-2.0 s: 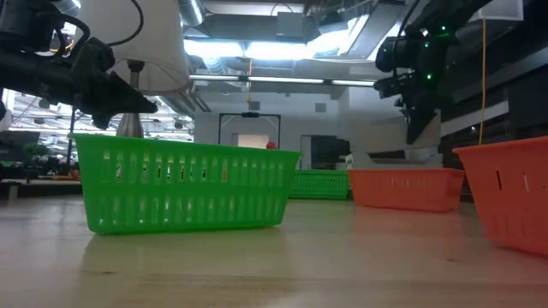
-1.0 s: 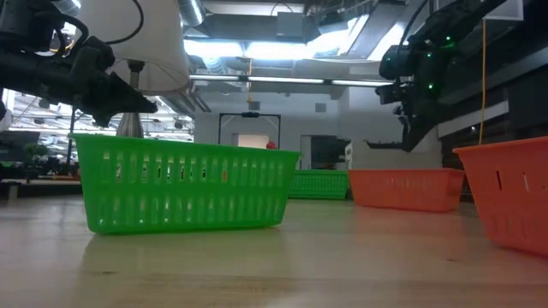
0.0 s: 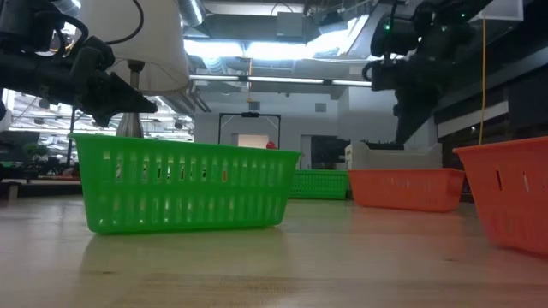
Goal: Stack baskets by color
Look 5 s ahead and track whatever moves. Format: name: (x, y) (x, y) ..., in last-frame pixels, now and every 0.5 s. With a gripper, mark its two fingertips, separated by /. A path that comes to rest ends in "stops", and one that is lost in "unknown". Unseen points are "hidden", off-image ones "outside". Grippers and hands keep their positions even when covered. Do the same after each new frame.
orange plastic basket: (407, 189) (366, 188) (326, 187) (315, 187) (313, 187) hidden hidden hidden hidden hidden hidden
robot's left gripper: (155, 107)/(155, 107) (155, 107)/(155, 107) (155, 106)/(155, 106) (155, 106)/(155, 106) (155, 106)/(155, 106) (160, 63)/(160, 63) (213, 78)/(213, 78) (256, 96)/(256, 96) (249, 135)/(246, 135) (244, 166)/(239, 169) (244, 165)/(244, 165)
robot's right gripper: (398, 141)/(397, 145) (366, 185)/(368, 186) (293, 120)/(293, 122) (393, 171)/(393, 170) (305, 164)/(305, 164) (351, 154)/(353, 152) (368, 105)/(372, 104) (387, 103)/(391, 103) (389, 107)/(393, 106) (394, 119)/(398, 118) (395, 122)/(399, 121)

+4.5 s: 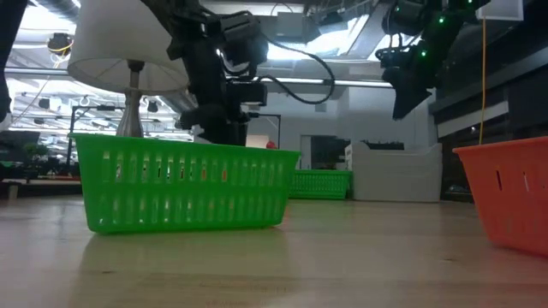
orange plastic basket: (526, 195) (526, 195) (526, 195) (526, 195) (526, 195) (526, 195) (526, 195) (526, 195) (527, 195) (535, 195) (543, 194)
robot's left gripper: (244, 166)/(239, 169) (244, 165)/(244, 165) (245, 136)/(245, 136) (252, 153)/(252, 153) (252, 161)/(252, 161) (252, 160)/(251, 162) (256, 150)/(255, 154) (259, 135)/(259, 135) (210, 116)/(208, 110) (202, 110)/(199, 106) (202, 110)/(201, 107)
robot's right gripper: (394, 119)/(398, 118) (395, 122)/(399, 121) (395, 122)/(399, 121) (394, 121)/(397, 121) (382, 104)/(382, 109) (433, 75)/(428, 86) (501, 45)/(488, 61) outside/(531, 56) outside/(525, 156) outside/(533, 161) outside

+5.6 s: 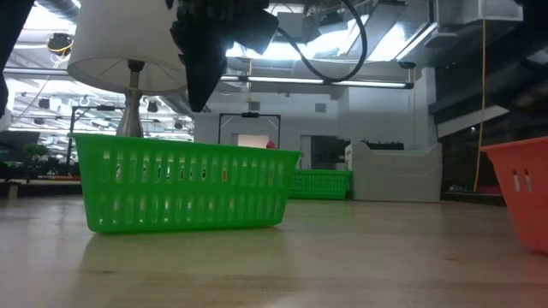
orange plastic basket: (545, 194) (469, 192) (380, 188) (311, 187) (284, 186) (284, 186) (280, 186) stops
green plastic basket: (184, 185) (184, 185) (184, 185) (184, 185) (184, 185) (213, 185) (338, 188) (373, 189) stops
robot's left gripper: (203, 110)/(202, 107) (198, 109)/(196, 105) (137, 90)/(131, 89) (141, 81)/(135, 79) (195, 78)/(192, 75) (195, 136)/(192, 131) (363, 134)/(371, 131) (286, 139)/(287, 139) (282, 155)/(283, 156) (282, 161)/(284, 160) (275, 193)/(276, 195)
robot's right gripper: outside (512, 228)/(488, 226) (376, 209)/(372, 207) (263, 149)/(265, 152) (319, 86)/(320, 91) (416, 29)/(414, 38) (421, 22)/(418, 32) (454, 70)/(455, 75) stops

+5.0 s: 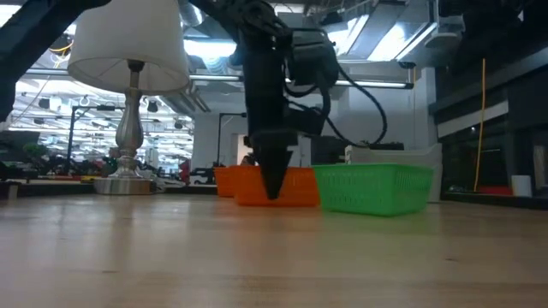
orange plastic basket: (278, 186) (257, 146) (250, 142) (247, 154) (249, 156) (247, 158) (247, 174) (247, 179) stops
robot's left gripper: (275, 193)/(276, 195) (255, 132)/(255, 132) (243, 147)/(243, 147) (240, 159)/(240, 159) (244, 159)/(244, 159) (242, 158)/(242, 159) (242, 155)/(241, 157) (254, 158)/(253, 160) (255, 167)/(255, 168) (258, 163)/(257, 164) (211, 154)/(211, 154)
robot's right gripper: (453, 71)/(453, 75) (452, 71)/(452, 75) (447, 70)/(447, 74) (446, 70)/(446, 74) (446, 70)/(446, 74) (446, 70)/(446, 74) (446, 70)/(446, 74) (446, 70)/(446, 74) (447, 70)/(447, 74) (446, 69)/(446, 73) (446, 87)/(441, 93)

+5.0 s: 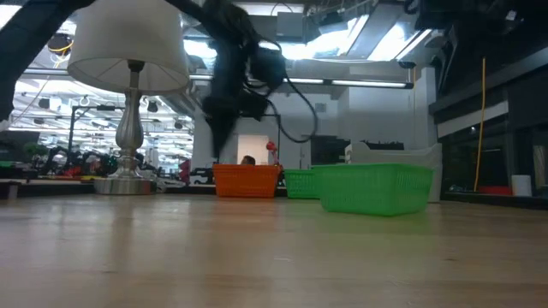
green plastic basket: (373, 189) (373, 189) (373, 189) (373, 189) (373, 189) (373, 189) (373, 189) (369, 184) (336, 140) (290, 92) (308, 136)
robot's left gripper: (218, 157)/(218, 158) (147, 125)/(145, 124) (147, 136)/(146, 132) (154, 94)/(153, 91) (154, 107)/(153, 106) stops
robot's right gripper: (447, 85)/(443, 91) (418, 87)/(414, 92) (397, 91)/(394, 95) (390, 107)/(387, 110) (394, 141)/(386, 142) (424, 151)/(411, 153) (421, 159)/(409, 160) (425, 193)/(413, 193) (360, 151)/(360, 151) (287, 101)/(287, 101) (314, 156)/(314, 156)

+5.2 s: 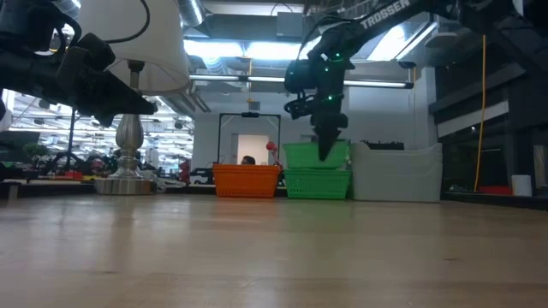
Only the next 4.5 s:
green plastic basket: (316, 156) (313, 169) (313, 170) (312, 172) (313, 175) (313, 175) (313, 175) (312, 177) stops
robot's right gripper: (321, 160)/(321, 160) (321, 172)/(321, 172) (316, 173)/(316, 173) (318, 172)/(318, 171) (315, 140)/(314, 139) (304, 151)/(305, 149) (311, 168)/(311, 166) (309, 171)/(308, 170) (308, 166)/(308, 164) (315, 166)/(313, 167)

